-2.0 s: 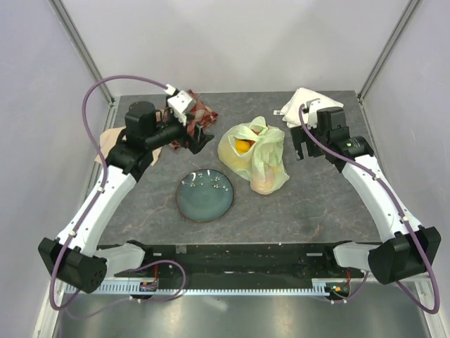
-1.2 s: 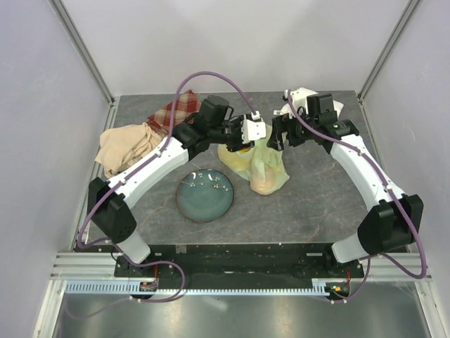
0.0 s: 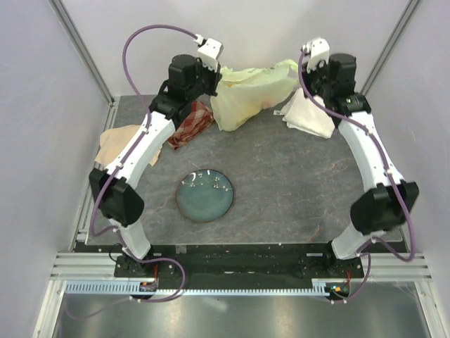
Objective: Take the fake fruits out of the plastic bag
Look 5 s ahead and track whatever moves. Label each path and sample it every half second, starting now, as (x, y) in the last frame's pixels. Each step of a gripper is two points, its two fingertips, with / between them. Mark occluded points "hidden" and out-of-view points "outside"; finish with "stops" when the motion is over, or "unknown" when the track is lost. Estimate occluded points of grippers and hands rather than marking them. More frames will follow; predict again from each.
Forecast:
light green plastic bag: (250, 95) (252, 124) (248, 120) (249, 121) (248, 122) (245, 124) (252, 132) (252, 140) (249, 143) (247, 145) (247, 147)
red watermelon slice: hidden (243, 117) (245, 118) (245, 117) (245, 117) (243, 118) (246, 127) (250, 137) (248, 138) stops
yellow banana bunch: hidden hidden (245, 109) (245, 110) (244, 109) (241, 109) hidden (251, 130) (248, 130) (243, 134) (242, 136)
yellow banana bunch: hidden (243, 131) (249, 130) (249, 130) (247, 131) (242, 132) (247, 138) (246, 149) stops
orange-red peach: hidden (269, 132) (268, 131) hidden hidden hidden (268, 135) (273, 142) (272, 148) (269, 151) (266, 150)
robot's left gripper: (221, 75)/(221, 75) (209, 132)/(211, 133) (207, 142)/(207, 142) (211, 103)/(228, 111) (230, 104)/(238, 108) (217, 122)/(217, 122) (216, 152)/(216, 152) (210, 159)/(210, 159) (205, 160)/(205, 160) stops
robot's right gripper: (301, 80)/(301, 80) (296, 145)/(311, 137) (258, 116)/(266, 109) (249, 95)/(261, 87) (251, 115)/(268, 104) (248, 140)/(257, 132) (301, 143)/(301, 143) (290, 122)/(302, 116) (248, 124)/(254, 117) (236, 141)/(239, 134) (236, 147)/(240, 137)

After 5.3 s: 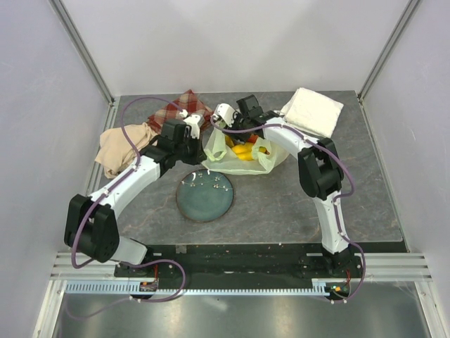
red watermelon slice: (247, 138) (248, 131) (249, 122) (235, 131) (210, 177) (200, 191) (201, 180) (202, 177) (203, 179) stops
yellow banana bunch: (241, 137) (244, 133) (249, 129) (247, 125) stops
robot's left gripper: (206, 157)/(206, 157) (207, 155)/(207, 155) (209, 144)/(209, 144) (199, 119)/(215, 121) (158, 103)/(180, 106) (144, 115)/(165, 117) (144, 117)/(164, 119) (147, 120)/(166, 121) (148, 120)/(166, 121) (149, 122)/(168, 122) (186, 116)/(202, 122)
robot's right gripper: (235, 139)/(240, 130) (242, 134)/(243, 133) (244, 117)/(244, 117) (228, 132)/(228, 132) (191, 181)/(191, 181) (194, 183)/(194, 183) (197, 180)/(197, 180) (196, 174)/(196, 172) (197, 181)/(197, 176) (191, 173)/(193, 161) (225, 102)/(232, 92)

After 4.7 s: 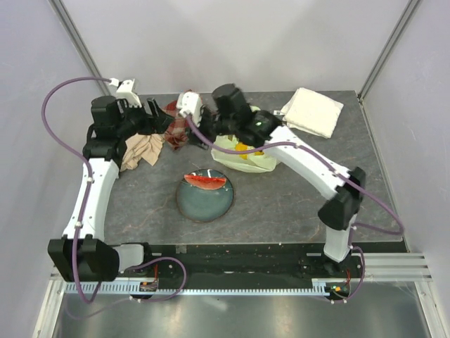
light green plastic bag: (251, 140) (251, 140) (250, 142) (250, 141) (249, 140) (248, 137) (247, 129) (249, 144) (262, 146) (265, 143) (270, 137)
yellow banana bunch: hidden (246, 125) (245, 127) hidden hidden (247, 115) (254, 119) (266, 130) (284, 120) (286, 103) (300, 75)
yellow banana bunch: (250, 150) (250, 150) (249, 150) (246, 152) (244, 154) (244, 146) (248, 142) hidden hidden (264, 136) hidden
orange-red peach: hidden hidden hidden hidden hidden hidden (266, 141) (264, 148) (275, 144) (274, 142) hidden
robot's left gripper: (156, 117)/(174, 117) (211, 122)/(225, 134) (214, 129)/(221, 141) (213, 133)/(213, 133) (212, 128)/(212, 128) (213, 122)/(213, 122) (206, 113)/(206, 113) (188, 79)/(188, 79) (200, 87)/(211, 92) (197, 88)/(208, 94) (182, 98)/(197, 106)
robot's right gripper: (187, 140)/(191, 126) (239, 117)/(246, 109) (236, 130)/(243, 120) (239, 132)/(246, 122) (242, 122)/(248, 110) (246, 116)/(247, 112) (254, 113)/(257, 109) (260, 135)/(263, 133) (289, 121)/(292, 118) (298, 114)/(302, 110) (320, 93)/(327, 90)

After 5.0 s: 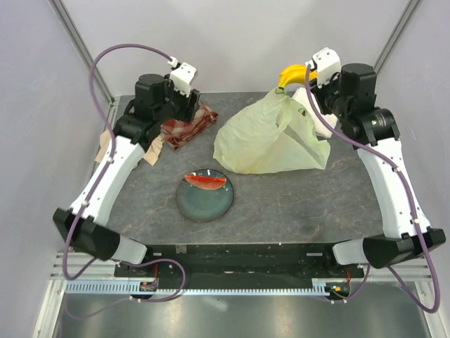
light green plastic bag: (270, 137) (283, 135) (283, 135) (283, 136) (283, 136) stops
yellow banana bunch: (299, 75) (334, 67) (282, 116) (229, 167) (198, 196) (199, 194) (201, 191) stops
robot's left gripper: (184, 97)/(199, 106) (163, 110)/(180, 119) (157, 113)/(174, 122) (141, 114)/(159, 121) (134, 118)/(153, 125) (138, 126)/(156, 132) (141, 129)/(159, 136) (144, 131)/(161, 137) (146, 130)/(163, 137) (163, 124)/(181, 133) (265, 93)/(275, 114)
robot's right gripper: (319, 94)/(325, 91) (348, 84)/(356, 83) (332, 57)/(340, 55) (228, 160)/(231, 155) (210, 201)/(213, 197) (211, 200)/(214, 197) (215, 196)/(219, 193) (215, 195)/(220, 190) (215, 209)/(227, 195) (235, 171)/(251, 156) (338, 89)/(362, 93)

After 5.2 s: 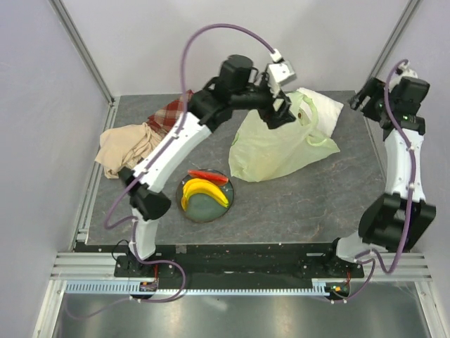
light green plastic bag: (280, 137) (280, 137) (272, 141) (268, 144) (266, 145) (263, 133) (265, 129) (274, 133) (276, 146) (270, 152) (266, 151)
orange-red peach: hidden hidden hidden hidden hidden hidden hidden (288, 125) (284, 138) (280, 146) (277, 144)
robot's left gripper: (285, 97)/(295, 118) (299, 113)/(310, 129) (291, 110)/(305, 126) (261, 113)/(278, 125) (261, 113)/(274, 120) (274, 98)/(274, 98) (275, 100)/(275, 100) (270, 128)/(270, 128) (243, 175)/(243, 175) (242, 173)/(242, 173) (239, 177)/(239, 177)
robot's right gripper: (349, 101)/(365, 109) (308, 121)/(313, 128) (292, 115)/(298, 119) (279, 117)/(284, 120) (278, 120)/(283, 123) (282, 118)/(292, 121) (293, 101)/(293, 101) (316, 113)/(318, 114) (291, 114)/(295, 112) (261, 146)/(262, 145) (266, 146)/(278, 140)

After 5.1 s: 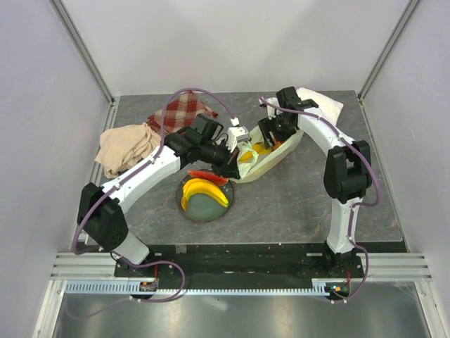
light green plastic bag: (266, 151) (263, 149) (263, 148) (264, 149) (262, 151) (264, 150) (262, 149) (258, 150) (255, 147) (256, 141) (257, 137)
yellow banana bunch: (255, 151) (257, 147) (255, 147) (252, 150) (250, 153) (251, 151) (249, 149) (247, 151) (247, 147) (250, 139) (252, 134)
robot's left gripper: (240, 177)/(240, 177) (245, 170)/(245, 170) (244, 170)/(244, 170) (241, 172)/(241, 172) (236, 171)/(236, 171) (235, 171)/(235, 171) (231, 175)/(231, 175) (227, 161)/(227, 161) (225, 166)/(225, 166) (225, 164)/(225, 164) (228, 130)/(228, 130)
robot's right gripper: (267, 148)/(280, 141) (271, 144)/(286, 136) (267, 146)/(279, 137) (258, 164)/(267, 155) (261, 169)/(268, 159) (263, 156)/(263, 143) (262, 157)/(258, 146) (250, 159)/(246, 148) (255, 155)/(253, 148) (262, 139)/(261, 131) (263, 149)/(263, 140)

